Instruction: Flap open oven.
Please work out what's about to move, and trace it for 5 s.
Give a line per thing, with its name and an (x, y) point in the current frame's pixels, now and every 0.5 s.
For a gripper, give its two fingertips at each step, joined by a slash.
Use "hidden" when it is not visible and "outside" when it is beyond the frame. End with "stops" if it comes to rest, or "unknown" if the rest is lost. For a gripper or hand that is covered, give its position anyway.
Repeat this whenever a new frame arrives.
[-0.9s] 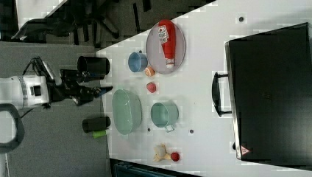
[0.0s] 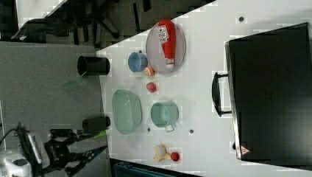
oven door with black handle: (230, 94) (230, 94) (230, 94) (230, 94) (230, 94) (229, 94) (229, 94) (223, 93) (221, 93) stops
robot gripper: (105, 132)/(107, 146) (129, 128)/(131, 134) (162, 121)/(163, 124) (199, 113)/(198, 115) (230, 105)/(227, 107) (228, 102)/(225, 104) (227, 99)/(224, 100) (217, 95)/(215, 96) (215, 96)/(212, 97) (212, 97)/(210, 99) (177, 94)/(176, 96)

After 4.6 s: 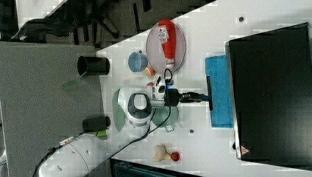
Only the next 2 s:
robot gripper: (212, 98)/(209, 99) (164, 92)/(164, 94) (116, 86)/(118, 90) (109, 89)/(111, 92) (114, 93)/(116, 98)

